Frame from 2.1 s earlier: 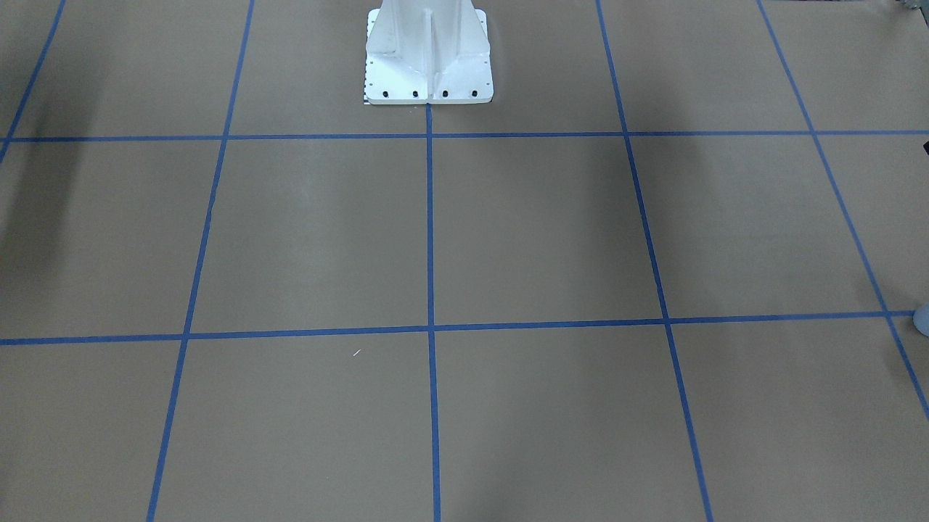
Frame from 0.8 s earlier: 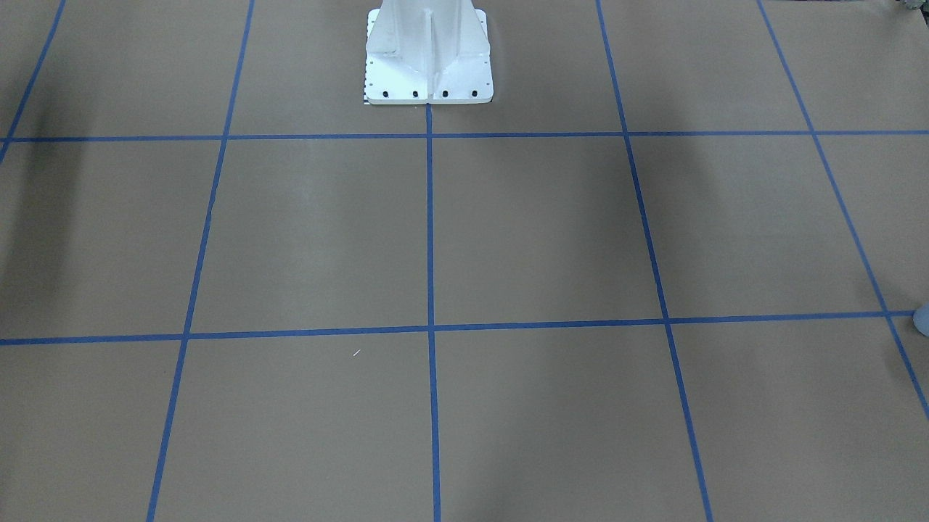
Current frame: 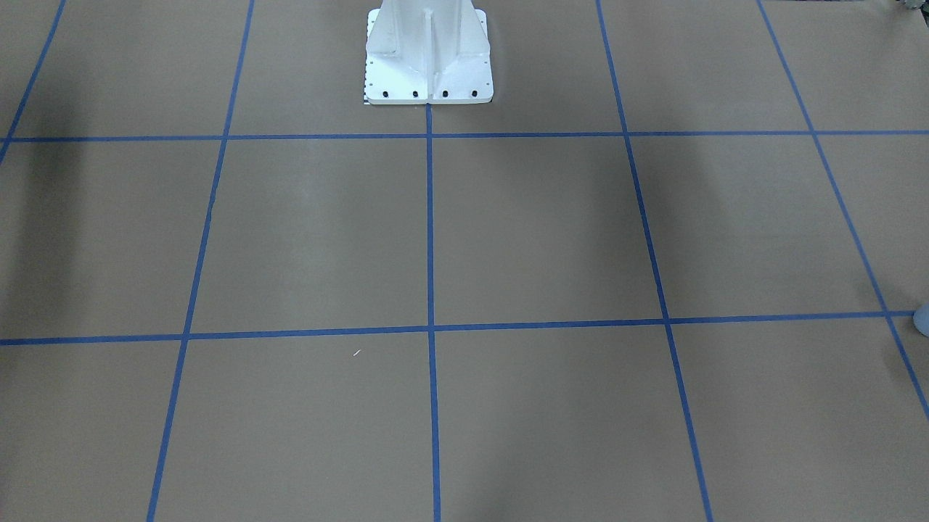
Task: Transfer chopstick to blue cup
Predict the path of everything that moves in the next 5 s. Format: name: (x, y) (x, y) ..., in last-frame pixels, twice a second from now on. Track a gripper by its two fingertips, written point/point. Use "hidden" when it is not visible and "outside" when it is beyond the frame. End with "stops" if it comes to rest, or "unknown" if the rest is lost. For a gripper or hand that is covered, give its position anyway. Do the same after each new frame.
blue cup: (926, 318) (926, 318) (926, 318) (926, 318) (926, 318) (926, 318) (920, 315) (837, 299) (744, 282) (614, 248) (497, 217)
robot's left gripper: outside outside outside outside outside outside/(917, 300) (928, 307)/(925, 306) (905, 287)/(902, 285) (758, 271)/(755, 270) (592, 250)/(589, 249) (457, 207)/(454, 208)

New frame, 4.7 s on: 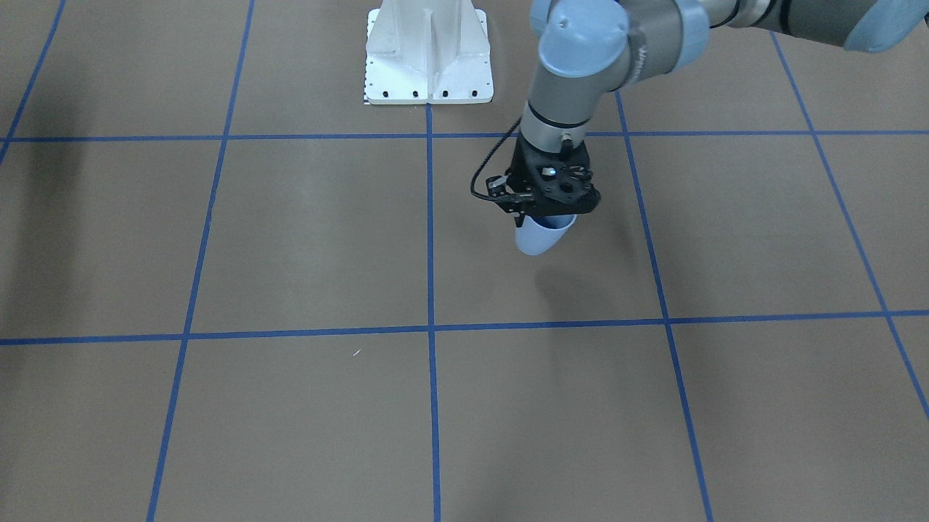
blue cup: (544, 229) (456, 206) (440, 202) (434, 201) stops
robot's left gripper: (526, 228)/(523, 228) (427, 205)/(425, 205) (414, 207)/(411, 207) (413, 204)/(399, 206) (428, 187)/(377, 187) (538, 192)/(473, 183) (787, 246)/(710, 223) outside/(878, 217) outside outside outside/(910, 189)

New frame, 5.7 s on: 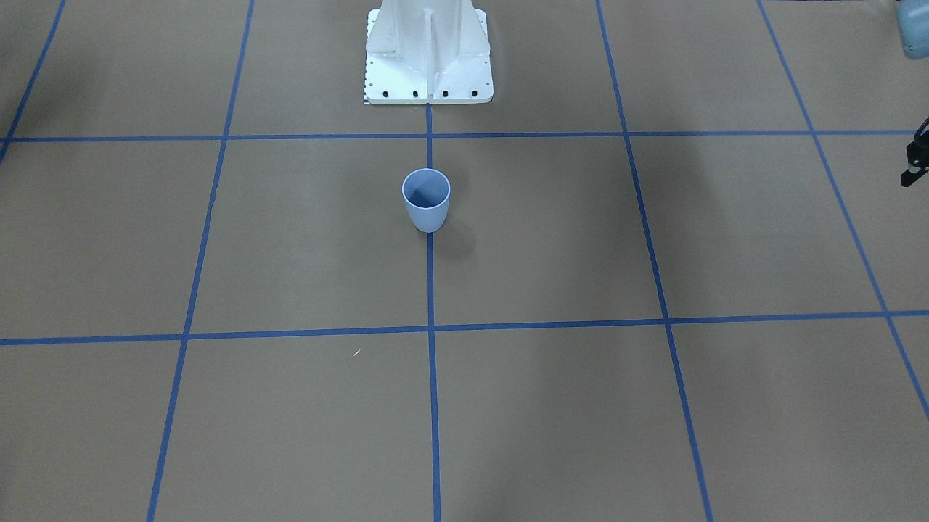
robot's left gripper: outside/(908, 188) outside/(908, 188) outside/(908, 187) outside/(908, 187) outside/(907, 188) outside/(907, 189) outside/(907, 189) outside/(907, 190) outside/(907, 181) outside outside

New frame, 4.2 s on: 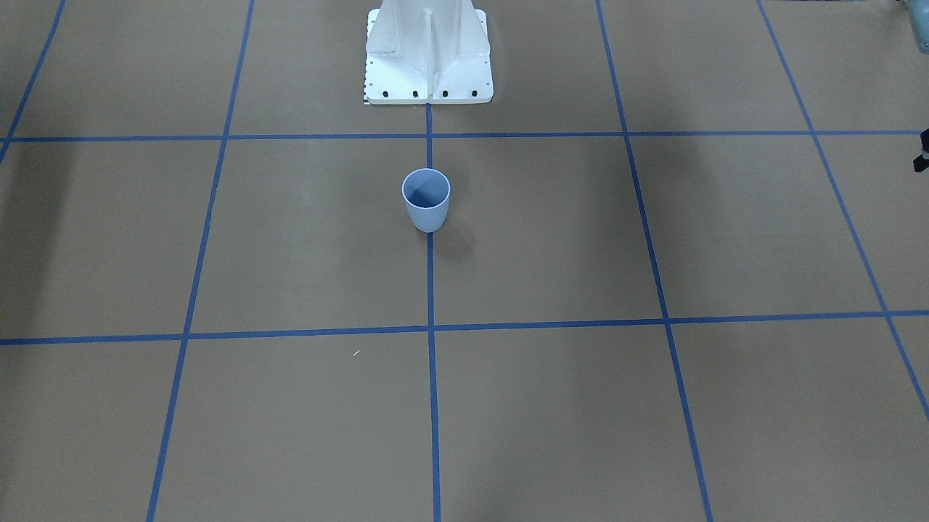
pink chopstick: hidden hidden hidden (285, 218) (338, 199) (391, 179) (423, 170) (426, 176) (430, 181) (431, 188) (431, 196)
robot's left gripper: outside/(918, 175) outside outside outside outside stops
robot's right gripper: outside outside (73, 259)/(68, 258) (294, 220)/(287, 221) (364, 196)/(358, 197) (409, 173)/(402, 173) (429, 167)/(423, 167) (441, 174)/(435, 174) (437, 183)/(432, 184) (442, 182)/(424, 184) (461, 169)/(396, 177)

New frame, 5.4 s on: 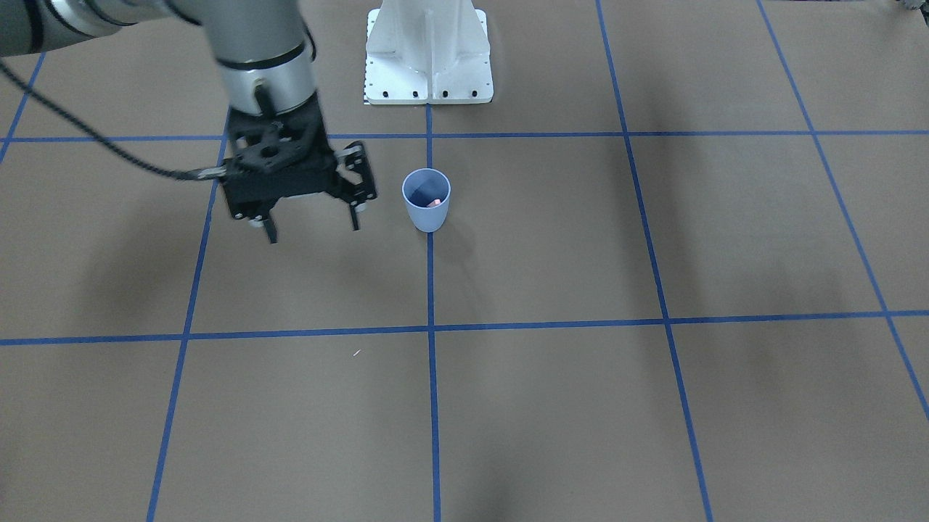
robot's right gripper: (357, 223)/(283, 236) (187, 320)/(109, 345) (23, 312)/outside outside outside outside outside outside outside outside outside

